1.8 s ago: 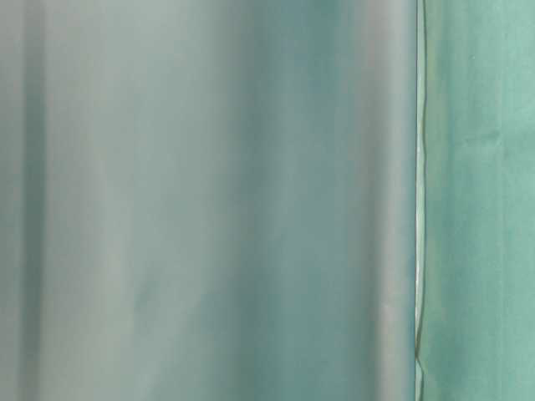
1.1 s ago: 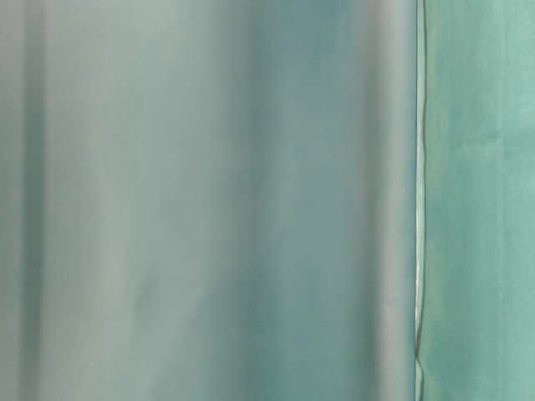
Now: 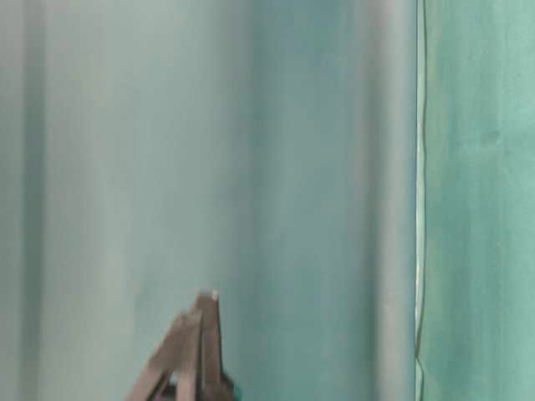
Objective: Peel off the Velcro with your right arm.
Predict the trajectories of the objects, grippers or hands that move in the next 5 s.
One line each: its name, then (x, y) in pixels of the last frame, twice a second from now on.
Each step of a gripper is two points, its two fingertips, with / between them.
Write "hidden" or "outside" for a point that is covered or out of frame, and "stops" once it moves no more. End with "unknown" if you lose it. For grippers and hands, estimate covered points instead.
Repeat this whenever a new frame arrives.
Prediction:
black Velcro strap bundle: hidden hidden hidden hidden hidden hidden hidden hidden (405, 184) (358, 209) (305, 238)
left gripper: (193, 312)/(209, 294) (289, 269)/(283, 253) (385, 226)/(357, 212) outside outside outside outside outside (420, 180)/(408, 170) (365, 200)/(363, 194) (303, 223)/(312, 221)

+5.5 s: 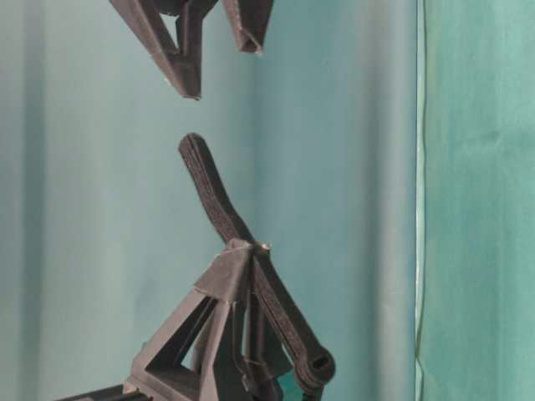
black Velcro strap bundle: (254, 266) (253, 266) (251, 266) (251, 268) (252, 270) (251, 271) (252, 273) (254, 274) (278, 275) (291, 279) (293, 279)
left gripper: (242, 244)/(262, 247) (240, 244)/(261, 248) (239, 245)/(259, 249) (239, 246)/(259, 250) (240, 247)/(260, 250) (238, 247)/(258, 250) (238, 247)/(259, 250) (238, 247)/(259, 251) (261, 245)/(280, 249) (270, 245)/(289, 249) (270, 245)/(289, 249)
right gripper: (193, 97)/(251, 51) (190, 112)/(249, 72) (187, 127)/(246, 92) (185, 141)/(247, 110) (185, 150)/(246, 121) (184, 156)/(238, 133) (187, 165)/(233, 147) (190, 174)/(228, 162) (193, 185)/(226, 175) (209, 200)/(244, 193) (212, 208)/(246, 201)

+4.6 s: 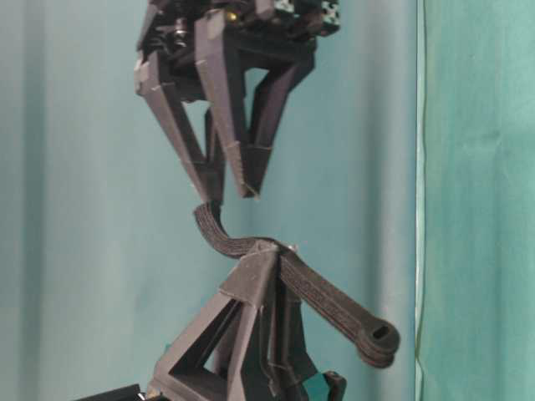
black Velcro strap bundle: (293, 280) (293, 279) (289, 276) (286, 272) (288, 274) (292, 276) (296, 281) (299, 288) (303, 293) stops
left gripper: (270, 245)/(289, 249) (270, 245)/(289, 249) (268, 243)/(287, 247) (266, 242)/(285, 246) (271, 245)/(289, 249) (277, 250)/(295, 254) (282, 256)/(300, 260) (285, 264)/(303, 268) (288, 271)/(306, 275) stops
right gripper: (213, 203)/(249, 196) (211, 209)/(246, 202) (213, 209)/(241, 203) (214, 209)/(236, 204) (218, 197)/(238, 193) (223, 182)/(242, 179) (223, 171)/(240, 168) (213, 166)/(229, 164) (206, 166)/(221, 164) (215, 187)/(231, 185) (229, 195)/(246, 193)

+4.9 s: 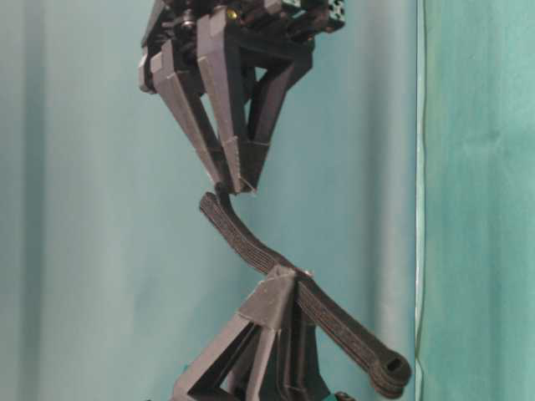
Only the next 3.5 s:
right gripper: (229, 195)/(246, 192) (230, 198)/(247, 195) (219, 199)/(240, 198) (211, 200)/(232, 201) (205, 201)/(221, 204) (207, 200)/(218, 202) (230, 203)/(238, 202) (272, 221)/(282, 216)

